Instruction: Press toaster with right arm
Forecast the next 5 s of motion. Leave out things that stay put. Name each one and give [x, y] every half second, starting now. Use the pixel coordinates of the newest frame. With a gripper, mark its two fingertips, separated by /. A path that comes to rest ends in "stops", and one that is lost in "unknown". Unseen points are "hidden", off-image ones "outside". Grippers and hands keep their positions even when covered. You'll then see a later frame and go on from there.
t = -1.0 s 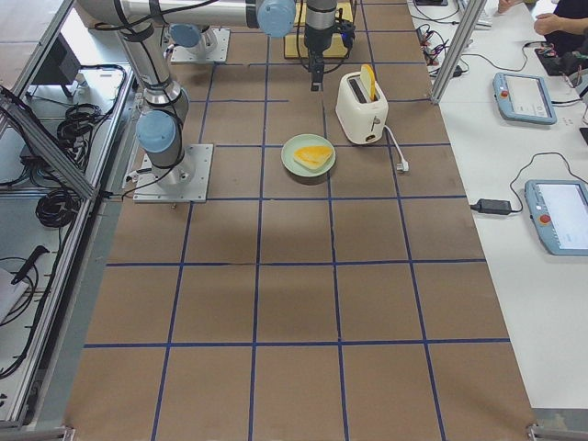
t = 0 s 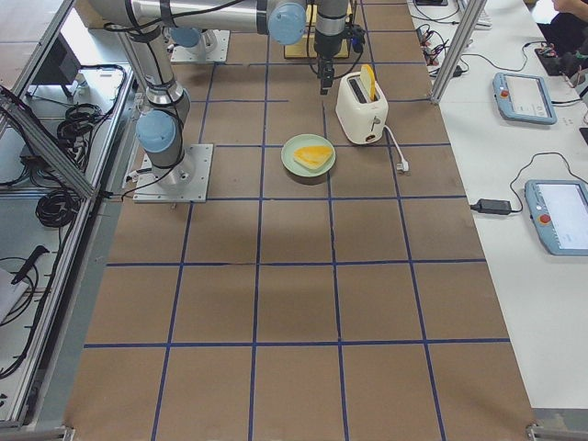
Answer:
black robot gripper: [322, 95]/[326, 95] [349, 93]/[352, 93] [364, 103]/[367, 103] [377, 116]/[380, 116] [378, 117]/[381, 117] [378, 118]/[381, 118] [377, 119]/[380, 119] [376, 122]/[379, 122] [375, 125]/[378, 125] stops

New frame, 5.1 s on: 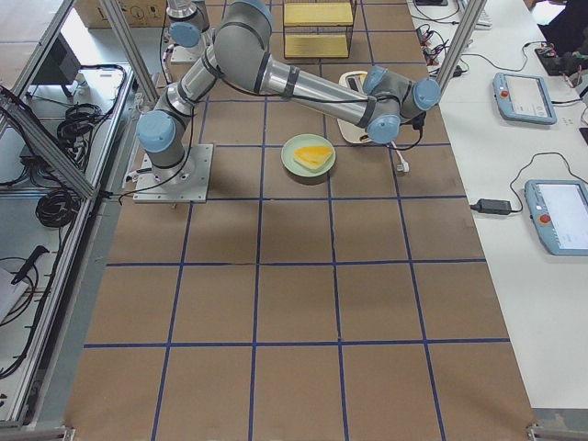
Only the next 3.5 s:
black robot gripper: [373, 129]/[376, 129] [379, 127]/[382, 127] [385, 124]/[389, 124] [392, 122]/[395, 122] [376, 109]/[380, 109] [359, 94]/[362, 94] [342, 81]/[345, 81] [330, 84]/[334, 84]

